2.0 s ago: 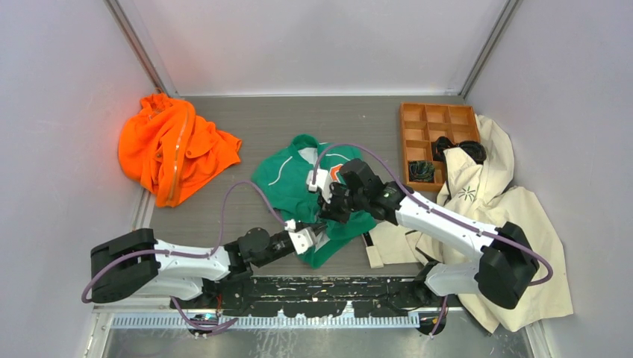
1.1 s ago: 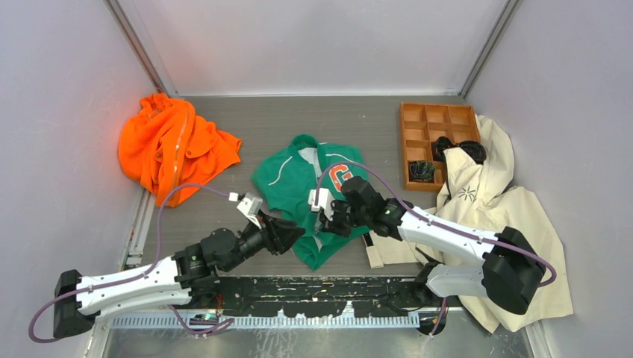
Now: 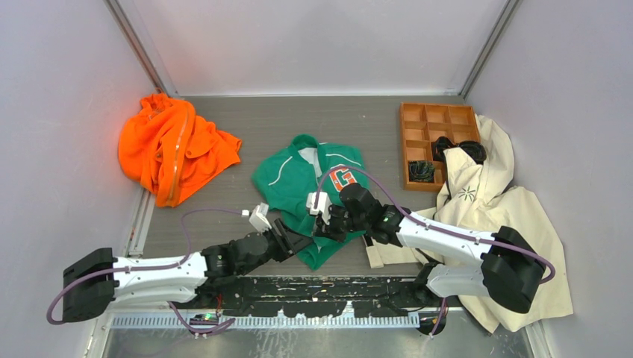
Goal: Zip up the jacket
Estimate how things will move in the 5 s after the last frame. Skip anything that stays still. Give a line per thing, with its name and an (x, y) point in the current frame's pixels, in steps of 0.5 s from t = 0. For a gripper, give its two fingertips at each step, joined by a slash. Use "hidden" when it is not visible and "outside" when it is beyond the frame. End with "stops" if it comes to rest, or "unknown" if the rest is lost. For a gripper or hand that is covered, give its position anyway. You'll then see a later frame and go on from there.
robot's left gripper: (304, 242)/(312, 238) (311, 242)/(316, 240) (316, 243)/(321, 241) (316, 237)/(321, 236) (320, 234)/(320, 234) (316, 232)/(317, 232) (311, 229)/(312, 229) (310, 235)/(311, 235) (303, 236)/(311, 235) (287, 231)/(296, 229) (288, 231)/(296, 231)
robot's right gripper: (316, 233)/(316, 233) (316, 233)/(316, 233) (316, 233)/(316, 233) (315, 232)/(315, 232) (319, 226)/(319, 226) (319, 226)/(319, 225) (315, 215)/(315, 215) (320, 224)/(320, 224) (319, 222)/(319, 222) (317, 222)/(317, 222) (314, 224)/(314, 224)

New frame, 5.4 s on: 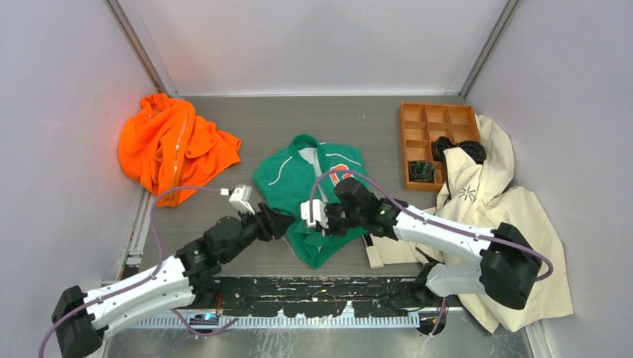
robot's left gripper: (281, 216)/(293, 216) (307, 211)/(318, 210) (319, 222)/(327, 221) (328, 223)/(328, 223) (326, 216)/(326, 216) (317, 213)/(321, 213) (287, 207)/(300, 208) (322, 222)/(332, 221) (332, 219)/(341, 218) (341, 234)/(348, 233) (349, 220)/(349, 220)
robot's right gripper: (316, 229)/(316, 229) (318, 234)/(318, 233) (319, 232)/(319, 232) (318, 243)/(318, 243) (315, 254)/(315, 254) (324, 243)/(324, 243) (330, 242)/(330, 242) (330, 249)/(330, 249) (336, 253)/(336, 253) (339, 255)/(339, 254) (339, 262)/(339, 261)

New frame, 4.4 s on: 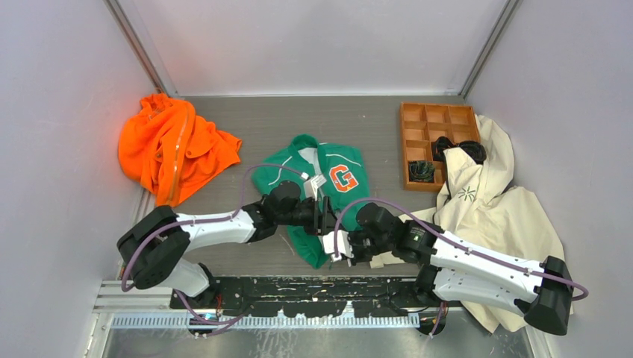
robot's left gripper: (339, 233)/(347, 232) (349, 224)/(350, 224) (340, 212)/(341, 212) (335, 206)/(337, 205) (323, 196)/(331, 197) (319, 208)/(328, 209) (335, 230)/(342, 231) (342, 217)/(343, 217) (338, 206)/(339, 206) stops
robot's right gripper: (339, 255)/(339, 255) (339, 261)/(338, 261) (340, 255)/(340, 255) (343, 250)/(343, 250) (345, 247)/(345, 247) (347, 252)/(347, 252) (347, 253)/(347, 253) (350, 251)/(350, 251) (352, 243)/(351, 240) (358, 245)/(357, 231) (352, 231)/(358, 213)

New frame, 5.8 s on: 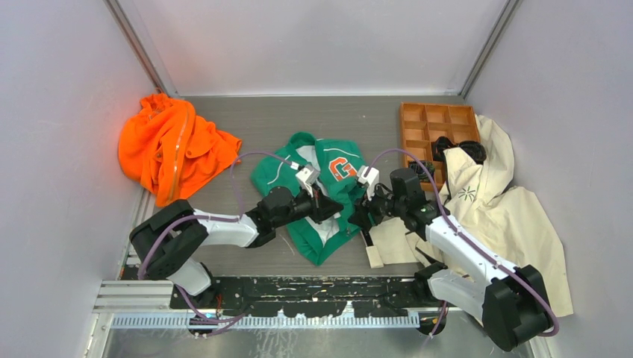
robot's left gripper: (341, 204)/(342, 204) (342, 203)/(342, 203) (335, 200)/(340, 204) (337, 207)/(340, 209) (345, 208)/(348, 209) (332, 204)/(338, 206) (307, 205)/(314, 207) (282, 215)/(293, 218) (279, 220)/(292, 226) (292, 208)/(301, 214) (300, 213)/(300, 213)
robot's right gripper: (348, 220)/(356, 207) (348, 220)/(350, 215) (348, 217)/(348, 217) (349, 217)/(350, 216) (354, 215)/(354, 214) (358, 214)/(359, 213) (359, 215)/(363, 209) (358, 222)/(366, 207) (360, 230)/(365, 211) (359, 241)/(361, 221) (349, 229)/(353, 213)

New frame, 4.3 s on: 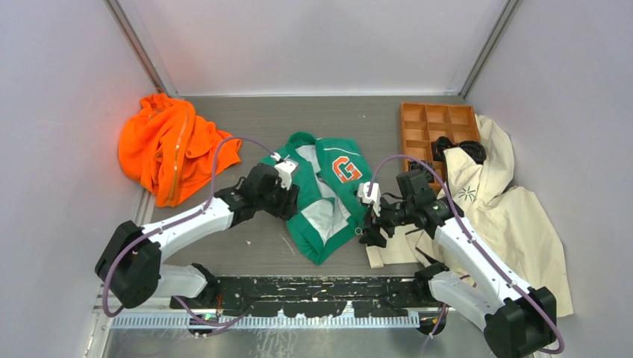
robot's left gripper: (286, 205)/(298, 211) (299, 214)/(300, 215) (307, 218)/(308, 219) (314, 228)/(315, 228) (325, 228)/(326, 229) (325, 227)/(334, 232) (305, 227)/(317, 230) (324, 226)/(332, 227) (332, 228)/(332, 228) (330, 232)/(330, 232) (326, 230)/(326, 230)
robot's right gripper: (359, 240)/(362, 220) (356, 239)/(359, 219) (330, 212)/(339, 207) (320, 208)/(331, 212) (320, 217)/(330, 220) (327, 218)/(327, 218) (325, 221)/(326, 221) (322, 218)/(322, 218) (323, 215)/(323, 215) (329, 215)/(334, 209) (354, 232)/(363, 212)

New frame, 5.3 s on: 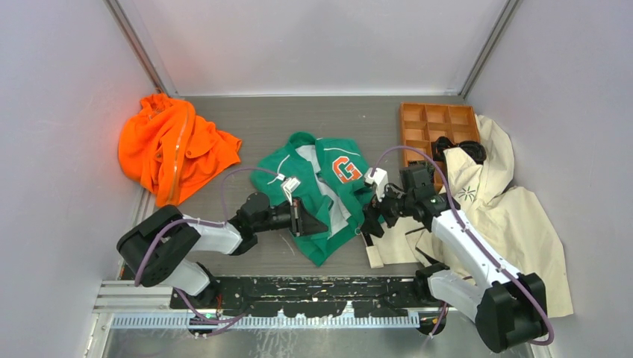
robot's left gripper: (327, 226)/(327, 227) (327, 225)/(328, 226) (327, 225)/(328, 225) (327, 225)/(327, 226) (326, 222)/(327, 223) (328, 216)/(329, 217) (335, 215)/(336, 216) (334, 211)/(334, 213) stops
robot's right gripper: (361, 229)/(373, 210) (359, 221)/(367, 208) (359, 223)/(364, 213) (361, 221)/(362, 218) (359, 222)/(359, 221) (355, 224)/(355, 224) (351, 225)/(351, 225) (348, 219)/(348, 219) (346, 216)/(346, 215) stops

